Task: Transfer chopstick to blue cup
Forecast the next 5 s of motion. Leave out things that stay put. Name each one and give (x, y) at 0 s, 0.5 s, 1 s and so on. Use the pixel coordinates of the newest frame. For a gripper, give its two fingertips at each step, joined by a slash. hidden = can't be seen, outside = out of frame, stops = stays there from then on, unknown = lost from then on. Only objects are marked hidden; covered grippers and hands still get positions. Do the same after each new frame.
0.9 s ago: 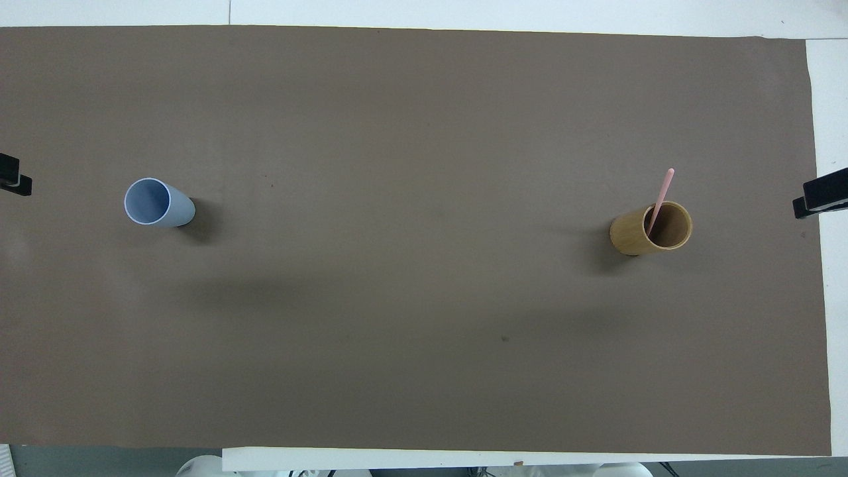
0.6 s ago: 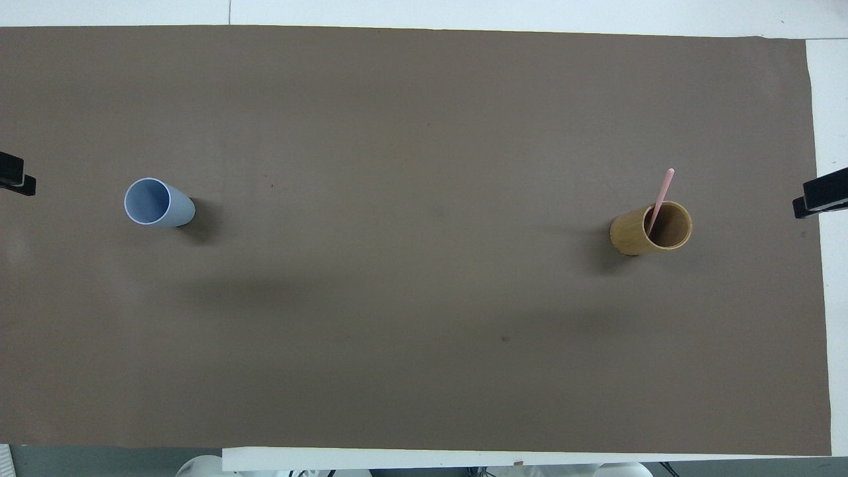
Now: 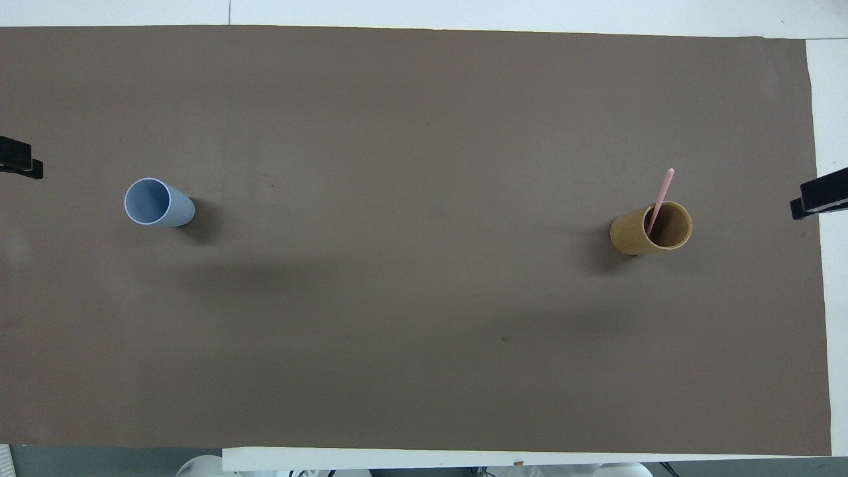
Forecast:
blue cup: (159, 203) (159, 203) (166, 202) (278, 200) (374, 254) stops
left gripper: (42, 164)/(42, 178) (128, 177)/(129, 191) (148, 191)/(149, 209) (277, 190)/(274, 203) (386, 232)/(384, 243) (253, 186)/(249, 203) (59, 186)/(59, 200) (29, 188)/(29, 201) stops
right gripper: (794, 217)/(791, 203) (792, 219)/(790, 204) (792, 219)/(790, 204) (790, 222)/(788, 208) (744, 180)/(741, 167) (694, 188)/(728, 157) (655, 197)/(693, 164) (646, 190)/(671, 169) (637, 195)/(657, 176) (639, 198)/(656, 180) (646, 199)/(658, 187)

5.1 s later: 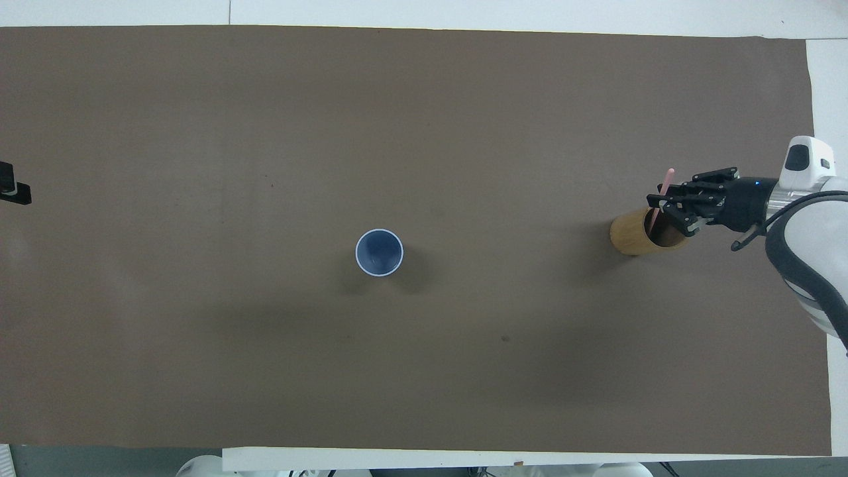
pink chopstick: (659, 208) (671, 198) (694, 164) (473, 168) (401, 184) (381, 203) (387, 231) (398, 235) stops
left gripper: (30, 188)/(30, 201) (30, 188)/(30, 201) (30, 188)/(30, 201) (30, 188)/(30, 201) (30, 188)/(30, 201) (30, 188)/(30, 201) (30, 188)/(30, 201) (30, 191)/(30, 204) (27, 203)/(27, 217) stops
right gripper: (648, 199)/(659, 189) (663, 186)/(669, 181) (687, 149)/(687, 140) (451, 163)/(451, 150) (368, 184)/(368, 171) (347, 207)/(346, 195) (350, 217)/(348, 196) (430, 151)/(429, 134) (670, 168)/(670, 142) (821, 204)/(820, 189) (798, 216)/(795, 200)

